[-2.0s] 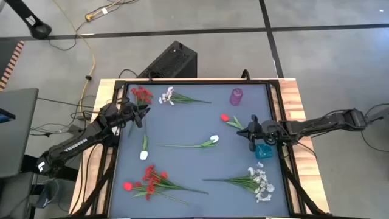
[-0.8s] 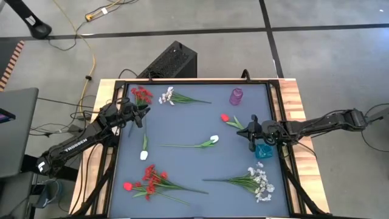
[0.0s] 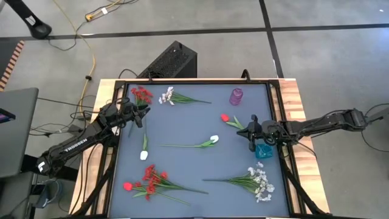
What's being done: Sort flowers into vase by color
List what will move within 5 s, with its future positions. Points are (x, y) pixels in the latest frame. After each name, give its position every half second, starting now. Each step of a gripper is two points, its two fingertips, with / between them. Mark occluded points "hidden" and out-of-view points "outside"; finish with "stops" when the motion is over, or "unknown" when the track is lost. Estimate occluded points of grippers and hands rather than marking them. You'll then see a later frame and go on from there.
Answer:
red tulip: (245, 128) (245, 128) (245, 128) (245, 128) (245, 128) (245, 128) (245, 128) (245, 129) (242, 131) (227, 122) (222, 101)
robot's left gripper: (148, 106)/(150, 109) (148, 106)/(150, 109) (149, 107)/(151, 109) (152, 111)/(152, 114) (154, 118)/(154, 122) (153, 127)/(152, 131) (153, 134)/(151, 139) (158, 133)/(158, 137) (161, 130)/(161, 135) (161, 127)/(161, 132) (160, 126)/(160, 131)
robot's right gripper: (237, 133)/(237, 132) (237, 133)/(237, 132) (236, 132)/(237, 131) (233, 111)/(233, 110) (231, 109)/(232, 107) (241, 121)/(244, 117) (246, 129)/(250, 124) (246, 134)/(248, 129) (245, 133)/(245, 133) (227, 125)/(227, 125) (222, 102)/(222, 102)

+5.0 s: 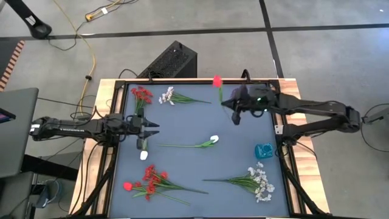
red tulip: (222, 101) (236, 83) (246, 68) (244, 65) (243, 70) (242, 74) stops
robot's left gripper: (160, 126)/(160, 131) (159, 127)/(159, 132) (159, 125)/(159, 130) (159, 125)/(159, 130) (159, 125)/(159, 130) (159, 126)/(159, 130) (159, 126)/(159, 131) (156, 121)/(157, 125) (144, 109)/(147, 112) (137, 114)/(140, 116) (134, 116)/(138, 118)
robot's right gripper: (222, 102)/(222, 102) (237, 81)/(237, 80) (243, 70)/(243, 70) (242, 65)/(242, 65) (238, 72)/(239, 71) (241, 86)/(245, 83) (243, 104)/(248, 100) (226, 126)/(228, 121) (217, 152)/(217, 145) (210, 157)/(209, 149) (215, 161)/(213, 154)

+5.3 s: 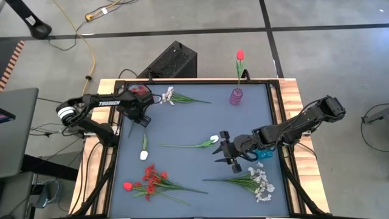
red flower bunch: (138, 106) (145, 102) (163, 89) (172, 117) (190, 125) (196, 125) (221, 110) (250, 92) (263, 78) (257, 77) (250, 81)
robot's left gripper: (133, 119)/(137, 121) (139, 113)/(140, 113) (162, 110)/(162, 110) (177, 135)/(177, 135) (196, 140)/(196, 140) (196, 138)/(196, 138) (192, 132)/(191, 136) (178, 122)/(179, 128) stops
robot's right gripper: (215, 161)/(213, 154) (215, 161)/(213, 153) (209, 156)/(208, 148) (194, 142)/(193, 135) (190, 144)/(189, 137) (191, 142)/(191, 138) (201, 131)/(201, 130) (236, 97)/(237, 96) (245, 81)/(246, 81) (240, 84)/(241, 83) (238, 88)/(240, 86)

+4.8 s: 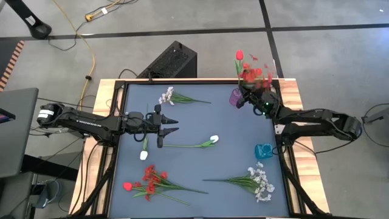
red flower bunch: (253, 78) (245, 85) stops
robot's left gripper: (178, 123)/(179, 128) (178, 123)/(179, 129) (178, 125)/(178, 130) (175, 130)/(175, 135) (171, 145)/(170, 150) (169, 151)/(168, 156) (166, 160)/(164, 166) (163, 166)/(161, 171) stops
robot's right gripper: (238, 86)/(240, 85) (237, 91)/(242, 88) (242, 102)/(247, 98) (248, 126)/(251, 121) (234, 150)/(234, 142) (219, 176)/(219, 168) (199, 194)/(199, 185) (181, 193)/(182, 184) (177, 190)/(179, 181) (178, 193)/(180, 184) (180, 186)/(180, 186)

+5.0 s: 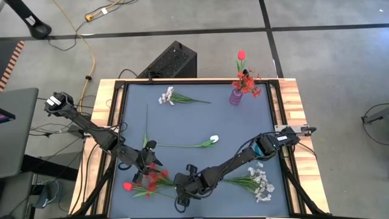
red flower bunch: (168, 181) (185, 162) (202, 144) (218, 125) (246, 104) (291, 75) (299, 51) (281, 33) (266, 34) (256, 41) (246, 46)
robot's left gripper: (162, 166)/(160, 172) (164, 163)/(162, 169) (168, 147)/(168, 153) (172, 136)/(172, 142) (173, 130)/(174, 135) (173, 129)/(174, 135) (174, 127)/(174, 132) (173, 129)/(173, 134) stops
robot's right gripper: (180, 186)/(180, 186) (194, 178)/(194, 178) (220, 163)/(221, 163) (229, 136)/(230, 135) (244, 114)/(244, 114) (275, 87)/(275, 87) (280, 57)/(280, 57) (269, 46)/(269, 46) (256, 50)/(257, 50) (248, 56)/(248, 56) (241, 60)/(242, 60)

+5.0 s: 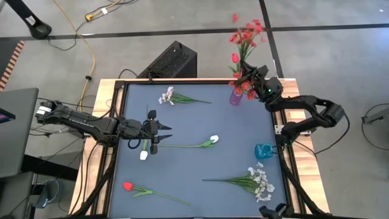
red flower bunch: (246, 47) (249, 52) (258, 53) (257, 52) (252, 53) (249, 53) (244, 56) (242, 64) (243, 70) stops
robot's right gripper: (241, 61)/(241, 60) (241, 64)/(241, 63) (254, 69)/(254, 68) (249, 66)/(250, 66) (246, 66)/(246, 66) (241, 65)/(242, 65) (240, 70)/(241, 69) (236, 74)/(239, 72) (241, 73)/(245, 71) (246, 78)/(250, 76) (249, 69)/(254, 66)

